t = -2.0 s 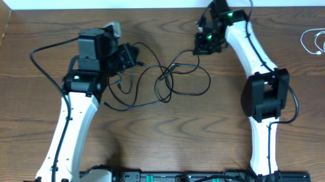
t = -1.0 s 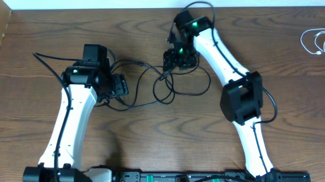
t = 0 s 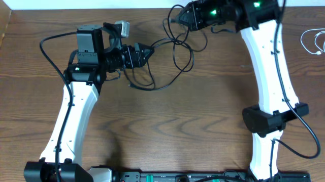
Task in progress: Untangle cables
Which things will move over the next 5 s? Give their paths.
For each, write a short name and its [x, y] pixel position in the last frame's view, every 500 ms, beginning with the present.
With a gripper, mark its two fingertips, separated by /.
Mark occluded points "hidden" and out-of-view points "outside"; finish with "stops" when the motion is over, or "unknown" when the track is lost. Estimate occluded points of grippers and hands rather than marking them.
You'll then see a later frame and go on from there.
long black cable: [170, 56] [175, 59] [175, 59] [181, 59] [199, 59] [212, 60] [210, 60] [209, 61] [203, 64] [187, 71] [171, 78]
short black cable: [160, 63] [165, 66] [166, 66] [168, 67] [178, 67] [191, 65] [192, 65] [193, 64] [187, 67] [173, 74] [158, 81]
robot's left gripper: [139, 49]/[154, 49] [159, 46]/[176, 48] [161, 35]/[181, 30] [143, 34]/[160, 25] [139, 35]/[145, 33] [177, 48]/[191, 50] [189, 59]/[204, 64] [197, 47]/[212, 55] [204, 53]/[205, 53] [172, 63]/[172, 64] [159, 66]/[160, 66]
robot's right gripper: [177, 19]/[177, 19] [176, 21]/[176, 21] [175, 22]/[175, 22] [186, 20]/[186, 20] [247, 2]/[247, 2] [221, 7]/[221, 7] [215, 10]/[215, 10] [215, 11]/[215, 11] [216, 11]/[216, 11] [240, 4]/[240, 4] [235, 12]/[238, 12]

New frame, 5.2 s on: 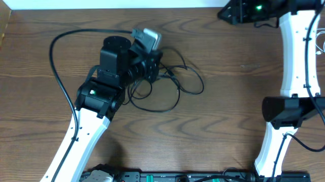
long black cable: [165, 81] [163, 56] [147, 59] [145, 60] [154, 56] [167, 50] [166, 52] [163, 58] [164, 61] [162, 68] [159, 80]
short black cable: [152, 83] [150, 69] [142, 76] [143, 78] [151, 71] [161, 61] [160, 62] [158, 66] [159, 66] [158, 68] [157, 73]
robot's left gripper: [161, 51]/[162, 51] [150, 2]/[151, 3] outside [111, 0]/[113, 0] [113, 5]/[115, 5] [109, 7]/[110, 7] [112, 11]/[113, 11] [135, 31]/[136, 31] [146, 36]/[147, 37] [153, 52]/[160, 54] [143, 59]/[154, 61]
robot's right gripper: [216, 16]/[228, 15] [196, 27]/[213, 17] [188, 35]/[202, 22] [165, 47]/[176, 41] [181, 48]/[192, 48] [206, 41]/[221, 41] [198, 31]/[218, 27] [183, 22]/[201, 10] [170, 31]/[182, 15] outside outside

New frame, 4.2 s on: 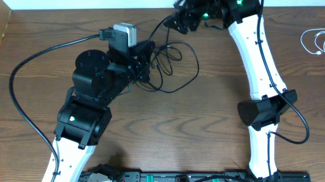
long black cable: [165, 62] [161, 73] [157, 84] [155, 91] stops
short black cable: [159, 66] [158, 70] [156, 74] [155, 77] stops
robot's left gripper: [153, 42]/[154, 43] [146, 54]/[157, 56] [129, 64]/[139, 63] [87, 77]/[101, 71] [83, 79]/[99, 71] stops
robot's right gripper: [165, 22]/[173, 8] outside [187, 0]/outside [142, 33]/[155, 28] [123, 60]/[136, 53] [123, 60]/[136, 55] [133, 59]/[145, 50] [146, 57]/[156, 48] [144, 60]/[151, 51] [145, 62]/[151, 54] [147, 59]/[149, 56]

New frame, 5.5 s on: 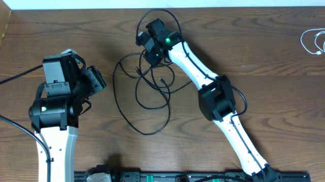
long black cable: [153, 87] [163, 81] [172, 74] [182, 68] [182, 68] [182, 68] [182, 68] [181, 69] [202, 53] [226, 52] [240, 57]
short black cable: [154, 77] [162, 76] [171, 74] [179, 73] [179, 73] [179, 73] [179, 73] [179, 73] [180, 72] [190, 72] [193, 72]
robot's left gripper: [84, 81]/[100, 73] [88, 78]/[104, 71] [103, 72]/[117, 66] [106, 73]/[120, 67] stops
robot's right gripper: [150, 58]/[150, 58] [166, 16]/[166, 16] outside outside [208, 31]/[217, 27] [188, 68]/[195, 62] [182, 76]/[188, 70] [182, 74]/[182, 74] [211, 18]/[211, 18] outside outside

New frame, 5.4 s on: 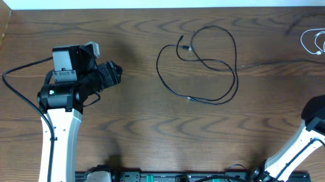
long black cable: [249, 61] [256, 64] [259, 65] [259, 65] [259, 65] [260, 65] [275, 68] [292, 69] [292, 67] [290, 66] [288, 66]
robot's right gripper: outside [309, 17]/outside [227, 29]/[247, 27] [201, 50]/[212, 46] [200, 57]/[206, 55] [203, 56]/[203, 56] [267, 22]/[267, 22] outside [319, 42]/outside [293, 38]/[319, 48] [238, 55]/[253, 56]

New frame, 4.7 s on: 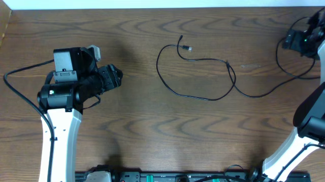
long black cable: [288, 66] [288, 66] [288, 66] [293, 63] [302, 59] [302, 62] [302, 70] stops
short black cable: [193, 71] [193, 71] [193, 71] [194, 71] [194, 70] [194, 70] [194, 70] [194, 70] [194, 70] [194, 70] [212, 60]
robot's right gripper: [281, 42]/[302, 49] [221, 72]/[233, 72] [223, 78]/[231, 77] [236, 73]/[236, 73] outside [314, 48]/outside [254, 34]/[279, 35] [194, 55]/[212, 47] [169, 85]/[180, 74] [170, 94]/[174, 88] [198, 74]/[198, 74]

